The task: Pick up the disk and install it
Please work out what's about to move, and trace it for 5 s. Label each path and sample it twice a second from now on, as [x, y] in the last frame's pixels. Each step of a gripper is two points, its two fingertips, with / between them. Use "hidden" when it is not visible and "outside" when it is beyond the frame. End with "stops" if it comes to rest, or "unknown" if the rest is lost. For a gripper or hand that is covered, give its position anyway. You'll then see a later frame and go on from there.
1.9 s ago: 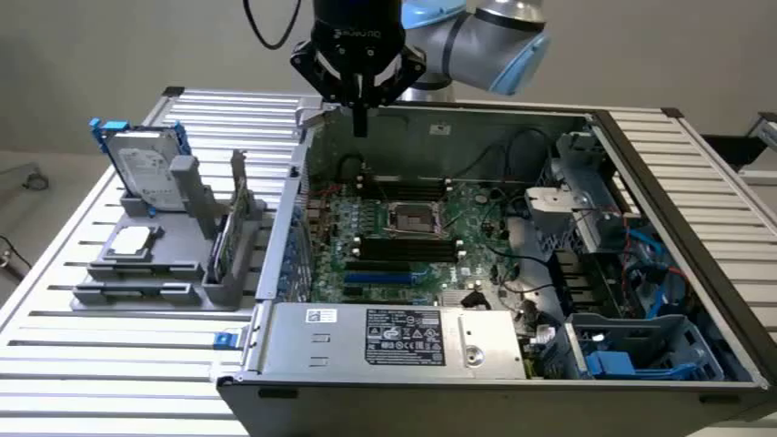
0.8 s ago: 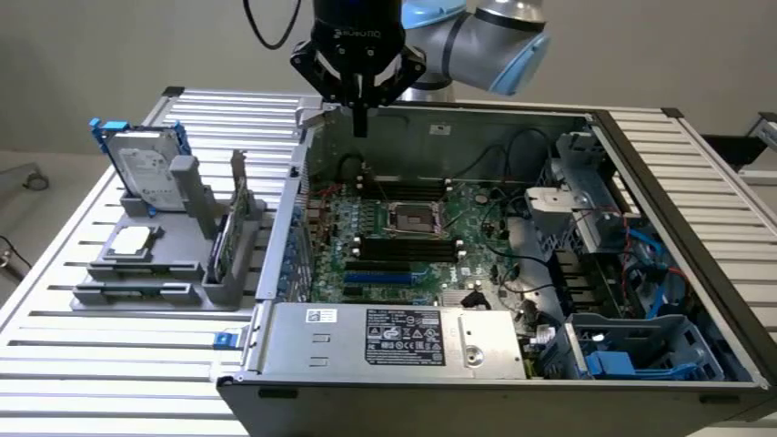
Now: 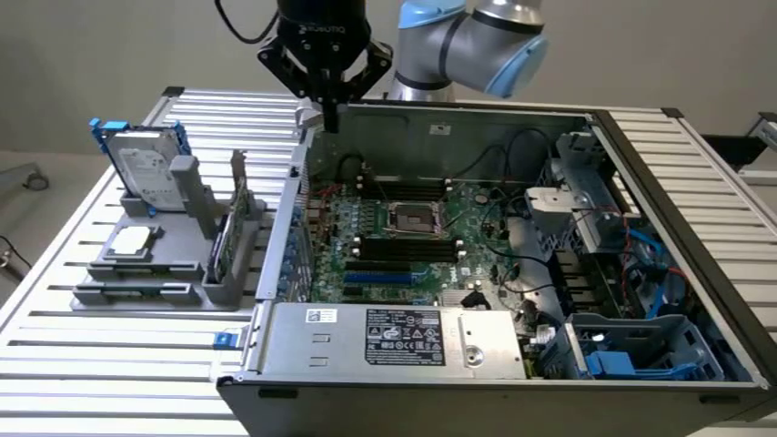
gripper: [335, 135]/[334, 135] [318, 132]/[317, 132] [301, 129]/[301, 129] [285, 127]/[285, 127] [270, 124]/[269, 124] [254, 121]/[254, 121] [239, 118]/[239, 118] [224, 115]/[224, 115] [210, 112]/[209, 112] [193, 111]/[193, 111] [178, 113]/[178, 113]

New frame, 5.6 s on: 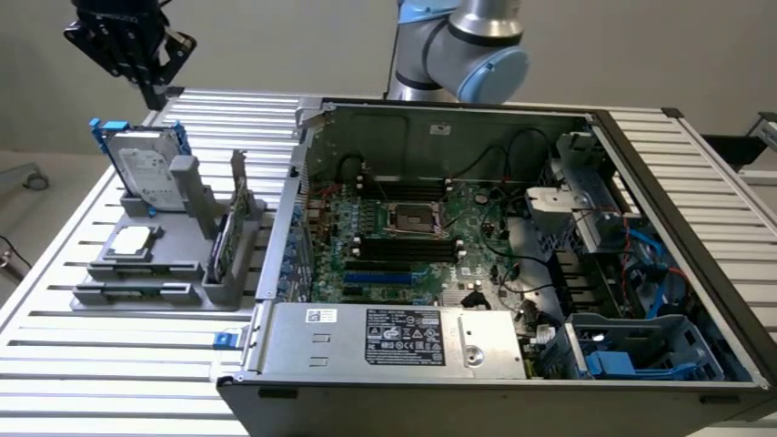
gripper: [161, 111]/[160, 111] [147, 110]/[146, 110] [133, 109]/[132, 108] [122, 109]/[122, 109] [119, 107]/[119, 106] [123, 100]/[122, 100] stops

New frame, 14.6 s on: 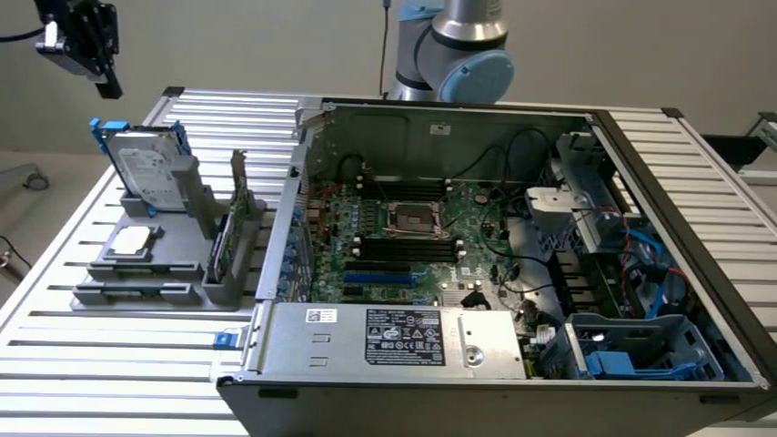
gripper: [116, 101]/[116, 101] [110, 101]/[110, 101] [106, 100]/[104, 103] [110, 97]/[102, 110] [114, 99]/[102, 119] [117, 106]/[105, 126] [119, 113]/[107, 132] [121, 119]/[110, 139] [123, 126]/[112, 146] [125, 132]/[115, 152] [128, 137]/[118, 157]

